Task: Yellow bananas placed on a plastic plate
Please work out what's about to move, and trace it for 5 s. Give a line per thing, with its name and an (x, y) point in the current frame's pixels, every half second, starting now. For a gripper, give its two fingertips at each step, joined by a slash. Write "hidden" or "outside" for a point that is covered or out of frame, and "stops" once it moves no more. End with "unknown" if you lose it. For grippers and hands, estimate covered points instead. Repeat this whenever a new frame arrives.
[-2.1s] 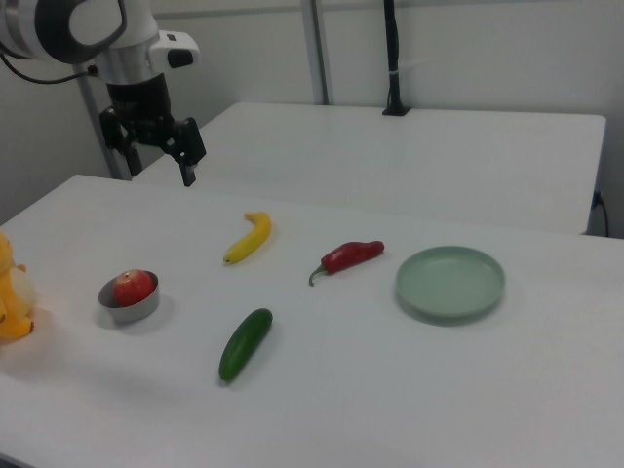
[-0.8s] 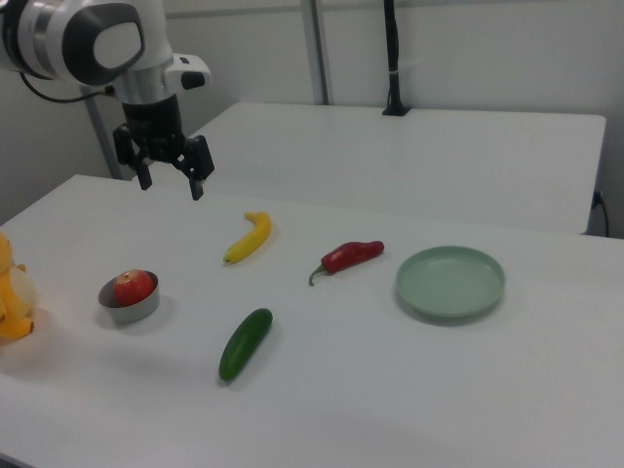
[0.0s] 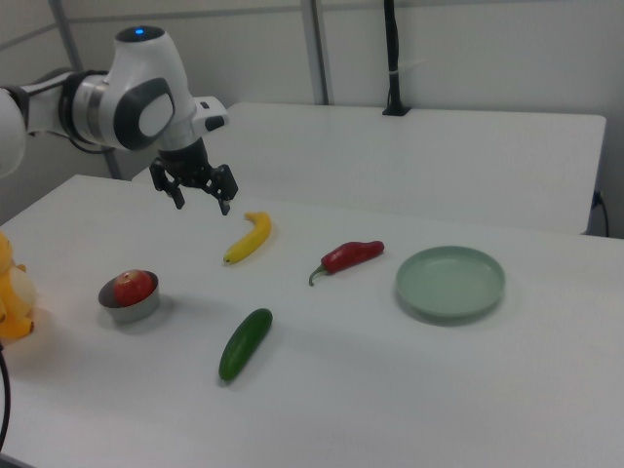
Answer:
yellow banana: (252, 238) (252, 238) (252, 238) (252, 238) (252, 238) (252, 237) (253, 237) (254, 236) (268, 210) (282, 184) (299, 162)
gripper: (226, 212)/(184, 207) (239, 217)/(203, 210) (254, 216)/(221, 206) (264, 221)/(233, 212) (267, 238)/(237, 231) (267, 238)/(238, 231) (264, 240)/(247, 236) (261, 238)/(252, 236) (274, 205)/(264, 202) (285, 178)/(275, 175) (308, 164)/(298, 161)

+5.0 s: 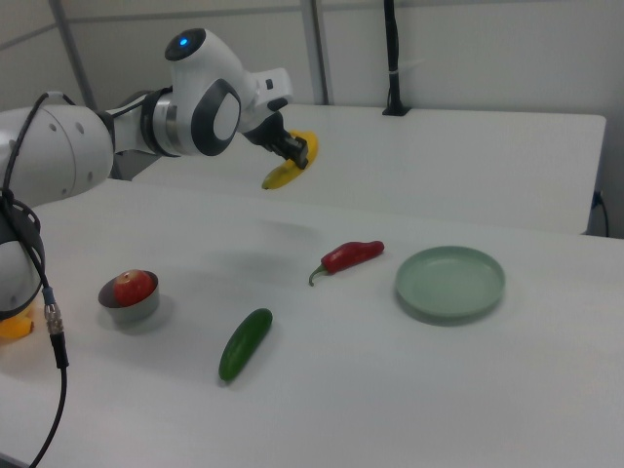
yellow banana: (295, 161) (339, 173) (375, 194) (406, 223) (437, 251) (454, 268) (462, 277) stops
gripper: (305, 165)/(295, 161) (344, 168)/(333, 165) (401, 202)/(389, 199) (449, 242)/(437, 238) (458, 263)/(447, 259) (459, 269)/(447, 265) (466, 271)/(436, 260) (468, 270)/(431, 255) (463, 217)/(424, 203) (363, 155)/(322, 132) (213, 168)/(176, 140)

